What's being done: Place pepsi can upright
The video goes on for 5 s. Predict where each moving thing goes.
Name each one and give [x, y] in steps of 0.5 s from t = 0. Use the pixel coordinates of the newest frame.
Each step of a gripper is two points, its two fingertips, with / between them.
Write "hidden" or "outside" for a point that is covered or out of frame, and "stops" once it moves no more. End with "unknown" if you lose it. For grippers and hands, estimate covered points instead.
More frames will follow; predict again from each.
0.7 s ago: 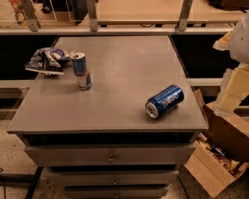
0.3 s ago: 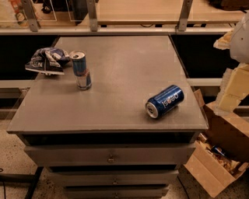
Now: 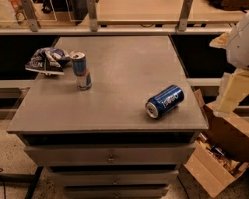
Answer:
white gripper with yellow fingers: [210, 45]/[217, 115] [191, 50]/[212, 117] [171, 57]/[205, 117] [157, 68]/[200, 117] [148, 77]/[197, 121] [144, 83]/[192, 126] [140, 87]/[186, 130] [139, 85]/[183, 129] [140, 88]/[178, 127] [143, 95]/[169, 123] [146, 97]/[163, 118]

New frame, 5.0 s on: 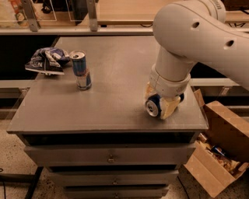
blue Pepsi can: [165, 100] [163, 93] [161, 82] [156, 67] [153, 65] [152, 70] [146, 75] [146, 84] [148, 92] [152, 98] [153, 98]
white gripper with yellow fingers: [146, 97]/[163, 118] [145, 87]/[163, 108] [146, 70]/[158, 92] [147, 48]/[148, 72] [150, 44]/[144, 67] [151, 49]/[142, 71] [145, 53]/[137, 78] [144, 63]/[138, 87] [148, 73]/[141, 95] [152, 79]/[144, 101] [157, 77]/[149, 109]

